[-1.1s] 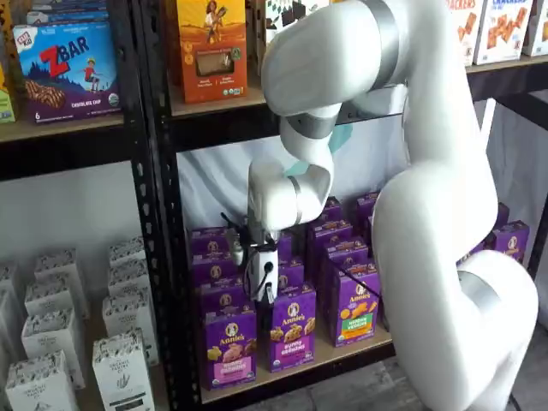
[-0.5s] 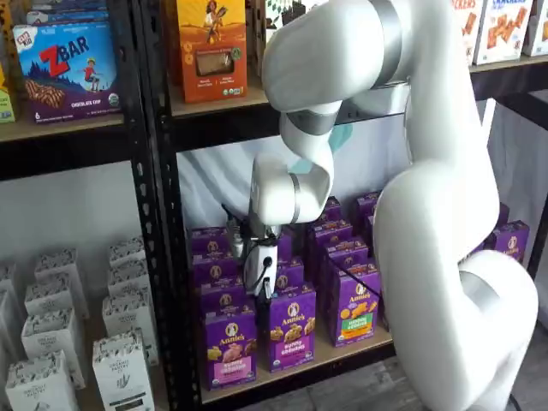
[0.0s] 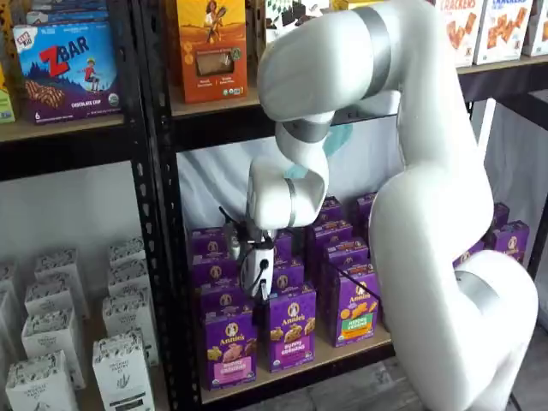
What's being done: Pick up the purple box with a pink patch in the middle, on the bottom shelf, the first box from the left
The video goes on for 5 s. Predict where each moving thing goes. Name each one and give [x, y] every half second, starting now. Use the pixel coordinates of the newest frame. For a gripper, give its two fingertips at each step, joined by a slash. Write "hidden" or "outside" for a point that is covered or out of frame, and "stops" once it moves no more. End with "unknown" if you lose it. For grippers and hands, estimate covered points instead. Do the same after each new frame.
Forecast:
robot gripper: [259, 324]/[252, 301] [256, 325]/[248, 301] [251, 329]/[243, 306] [246, 339]/[238, 315] [243, 345]/[236, 321] [242, 347]/[235, 325] [240, 347]/[235, 328] [239, 347]/[235, 332] stops

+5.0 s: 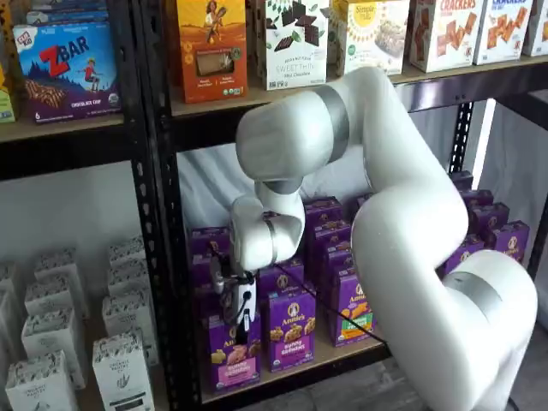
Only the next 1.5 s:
purple box with pink patch: [235, 351] [244, 346] [253, 340] [262, 333]
robot gripper: [241, 344]/[238, 332] [251, 338]/[247, 326] [261, 332]/[257, 320] [270, 324]/[265, 312]

